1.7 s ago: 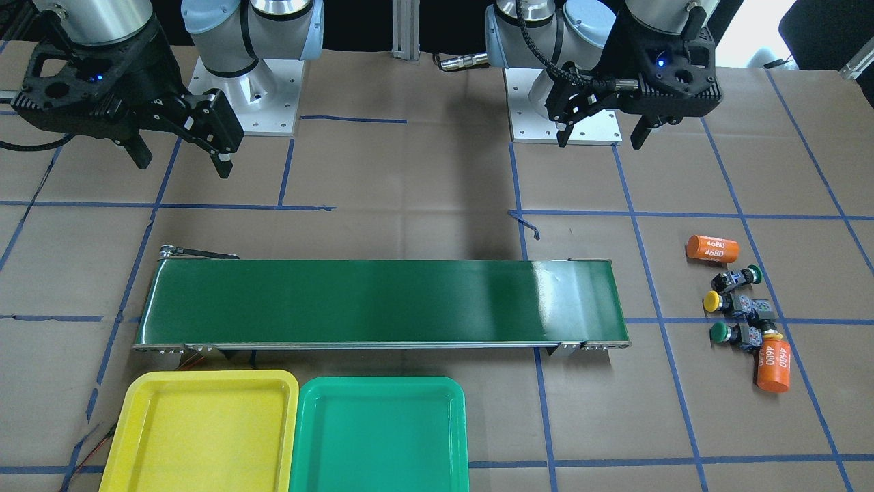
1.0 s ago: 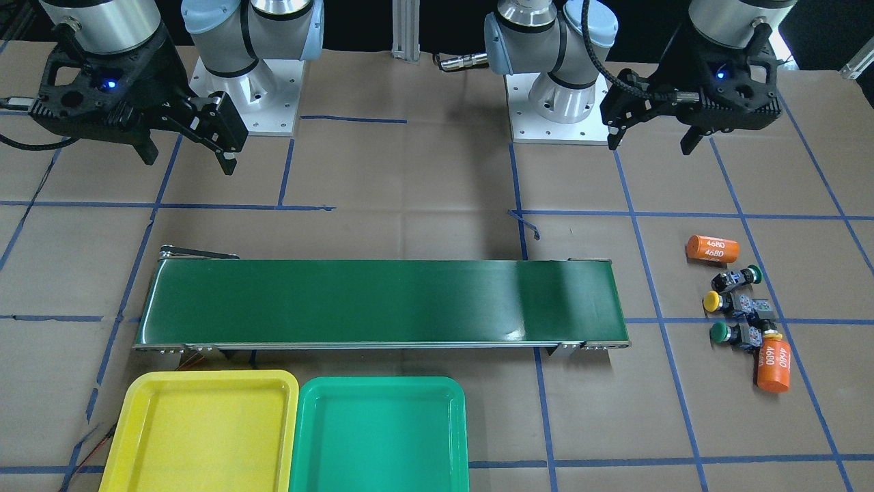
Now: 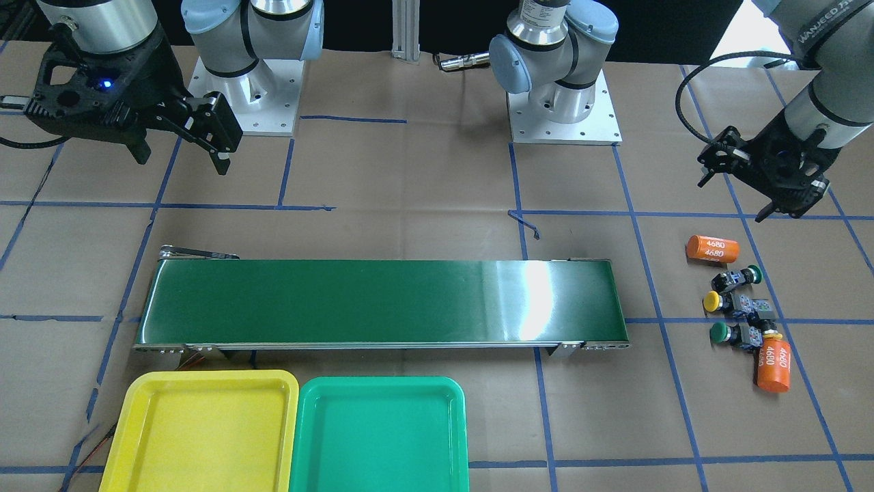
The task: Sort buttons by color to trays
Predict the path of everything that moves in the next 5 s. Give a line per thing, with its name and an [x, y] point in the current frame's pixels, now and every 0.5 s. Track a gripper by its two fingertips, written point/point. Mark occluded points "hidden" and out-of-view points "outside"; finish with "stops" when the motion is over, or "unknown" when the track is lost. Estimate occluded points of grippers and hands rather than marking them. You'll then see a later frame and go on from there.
orange cylinder: [713, 249] [713, 249] [713, 249] [713, 249] [712, 248] [710, 247] [709, 246] [707, 242] [694, 243] [643, 260] [592, 277]
robot's left gripper: [753, 217]/[701, 186] [753, 239]/[717, 197] [745, 252]/[728, 208] [727, 271]/[723, 229] [718, 271]/[713, 231] [707, 267]/[703, 231] [704, 263]/[700, 237] [709, 261]/[705, 238] [691, 256]/[686, 232] [634, 273]/[629, 245] [579, 297]/[573, 268]
robot's right gripper: [223, 170]/[150, 160] [221, 170]/[148, 160] [221, 170]/[148, 159] [223, 170]/[150, 159] [227, 158]/[155, 149] [232, 147]/[160, 142] stops

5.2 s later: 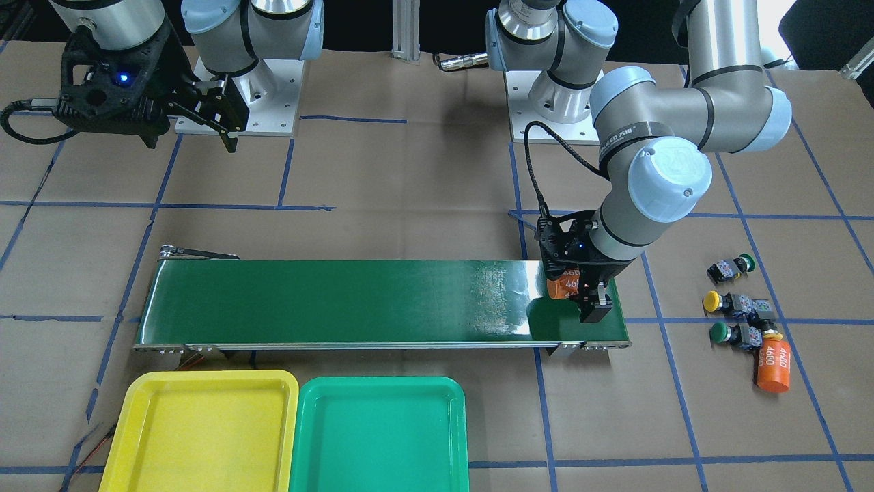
orange cylinder: [569, 284] [555, 287] [540, 289] [521, 291] [492, 292] [462, 292] [433, 293] [403, 294] [372, 294] [342, 293] [313, 292]
robot's left gripper: [571, 301]/[565, 272] [561, 303]/[556, 275] [564, 309]/[557, 272] [603, 311]/[589, 266] [688, 287]/[663, 241] [749, 278]/[719, 234] [768, 291]/[737, 251] [743, 291]/[715, 254] [731, 280]/[715, 254] [731, 275]/[720, 258] [741, 263]/[730, 245]
robot's right gripper: [231, 147]/[159, 143] [231, 147]/[158, 143] [231, 147]/[158, 143] [231, 147]/[159, 143] [230, 148]/[158, 143] [237, 142]/[163, 146] [253, 126]/[195, 164] [258, 141]/[237, 194] [269, 159]/[253, 211] [271, 154]/[256, 206] [275, 150]/[264, 201]

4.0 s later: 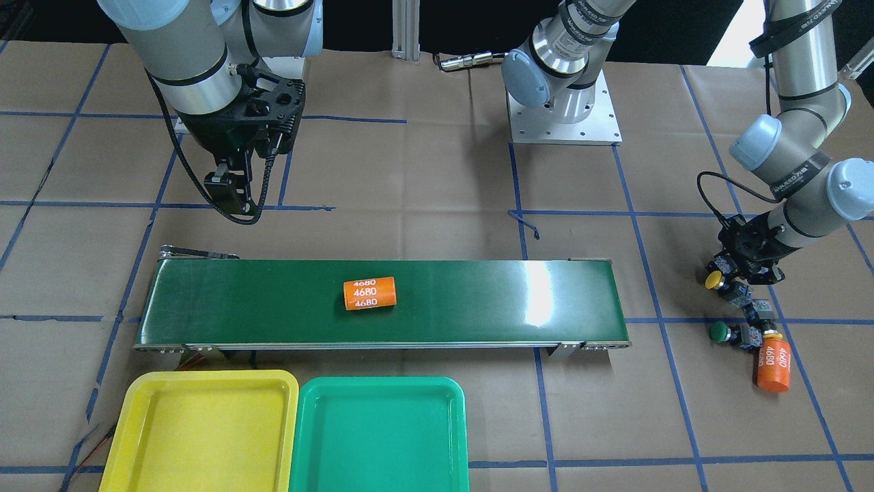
orange cylinder: [369, 294] [340, 293] [310, 292] [278, 292] [247, 292] [217, 292] [186, 291] [149, 297] [91, 319] [84, 324] [81, 327]
green push button: [733, 264] [739, 256] [723, 255] [659, 265] [594, 276] [572, 282] [552, 289] [530, 294] [502, 294] [475, 294] [447, 294]
robot's left gripper: [730, 279]/[715, 256] [732, 274]/[720, 257] [740, 264]/[728, 245] [673, 278]/[665, 256] [595, 287]/[590, 265] [566, 297]/[563, 276] [559, 304]/[556, 279] [586, 310]/[576, 263] [660, 299]/[651, 250] [718, 295]/[715, 249] [740, 305]/[743, 263]

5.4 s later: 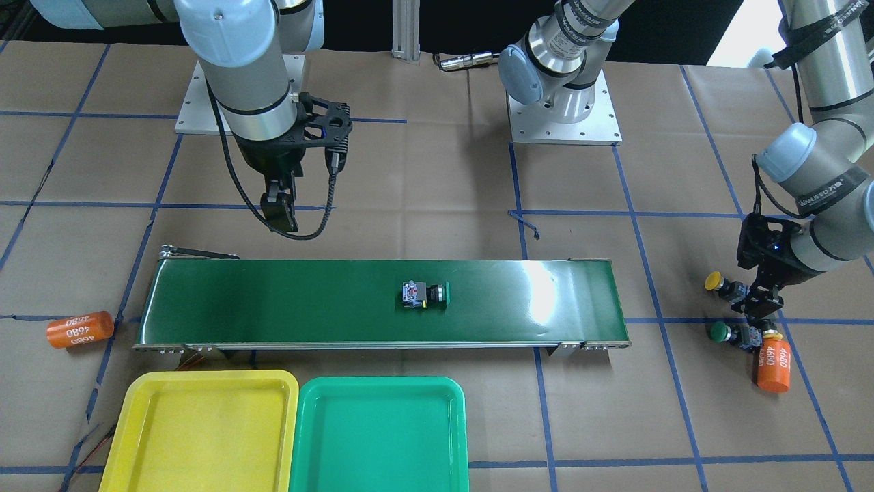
green push button: [425, 294] [395, 294] [365, 293] [338, 292] [310, 291] [275, 291] [278, 344] [302, 386] [338, 419] [356, 432] [360, 431]
yellow push button: [728, 287] [729, 285] [720, 284] [689, 281] [658, 279] [595, 283] [567, 288] [540, 291] [512, 292] [484, 293] [457, 294]
robot's left gripper: [733, 308]/[740, 269] [721, 306]/[727, 273] [725, 297]/[727, 283] [715, 288]/[714, 273] [661, 291]/[659, 274] [597, 294]/[594, 277] [570, 299]/[568, 282] [586, 311]/[580, 274] [656, 315]/[647, 267] [708, 316]/[705, 271] [734, 326]/[732, 282]
robot's right gripper: [298, 178]/[292, 228] [336, 236]/[335, 285] [352, 263]/[352, 310] [342, 263]/[341, 309] [315, 282]/[314, 303] [282, 285]/[280, 307] [273, 324]/[269, 347] [314, 401]/[311, 427] [356, 417]/[356, 446] [339, 370]/[336, 427] [295, 274]/[290, 331]

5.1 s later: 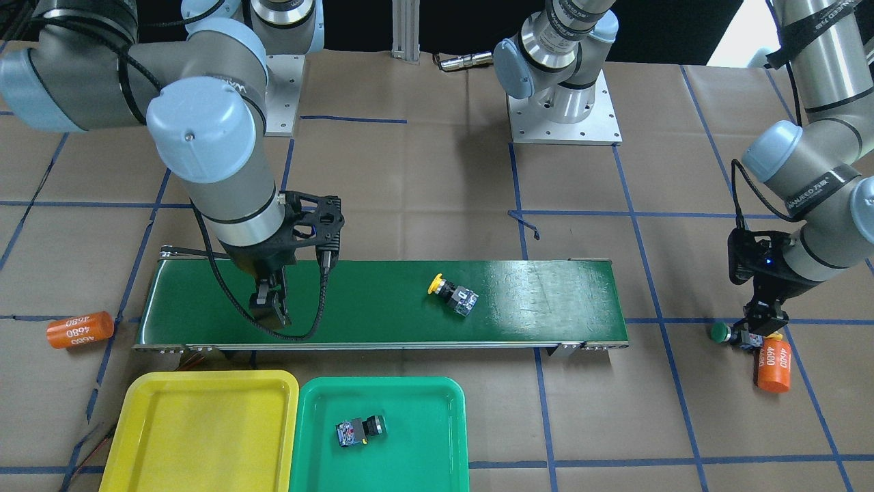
yellow push button: [453, 294] [422, 294] [392, 294] [361, 294] [330, 296] [301, 296] [274, 294] [251, 344] [228, 399] [210, 441] [211, 443]
green push button: [735, 333] [735, 333] [735, 333] [735, 333] [737, 332] [706, 325] [655, 312] [617, 307] [579, 302] [544, 298] [514, 297]
robot's left gripper: [735, 326]/[733, 283] [743, 341]/[741, 298] [738, 352]/[737, 310] [733, 353]/[732, 319] [732, 346]/[731, 327] [716, 336]/[714, 316] [657, 319]/[653, 298] [592, 308]/[587, 287] [587, 313]/[579, 280] [658, 327]/[641, 278] [735, 316]/[707, 270]
robot's right gripper: [291, 263]/[286, 319] [285, 221]/[278, 272] [293, 230]/[283, 281] [319, 250]/[304, 299] [334, 265]/[320, 312] [316, 266]/[304, 312] [285, 286]/[280, 307] [242, 303]/[238, 320] [216, 386]/[213, 407] [220, 431]/[217, 453] [214, 373]/[207, 432]

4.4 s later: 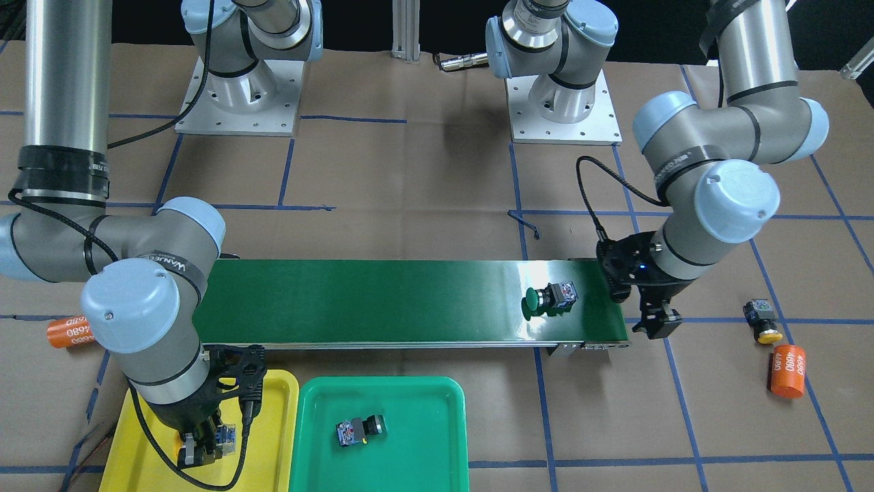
green push button: [550, 298] [521, 298] [492, 297] [463, 297] [434, 296] [405, 295] [375, 296] [346, 297] [316, 300] [278, 316] [241, 332]
yellow push button: [763, 320] [763, 320] [763, 320] [763, 320] [763, 320] [763, 320] [731, 307] [657, 297] [585, 295] [560, 297] [535, 298]
robot's left gripper: [636, 326]/[620, 278] [716, 319]/[692, 272] [781, 314]/[739, 277] [794, 318]/[745, 298] [781, 322]/[738, 309] [769, 321]/[746, 314] [749, 308]/[726, 296] [666, 306]/[650, 285] [587, 305]/[581, 283] [569, 303]/[569, 279] [603, 316]/[597, 270]
robot's right gripper: [217, 431]/[214, 452] [217, 391]/[211, 442] [218, 291]/[210, 350] [259, 229]/[251, 283] [308, 239]/[299, 291] [364, 259]/[359, 308] [382, 266]/[381, 313] [347, 271]/[346, 318] [310, 285]/[310, 317] [271, 298]/[270, 315] [235, 324]/[232, 343]

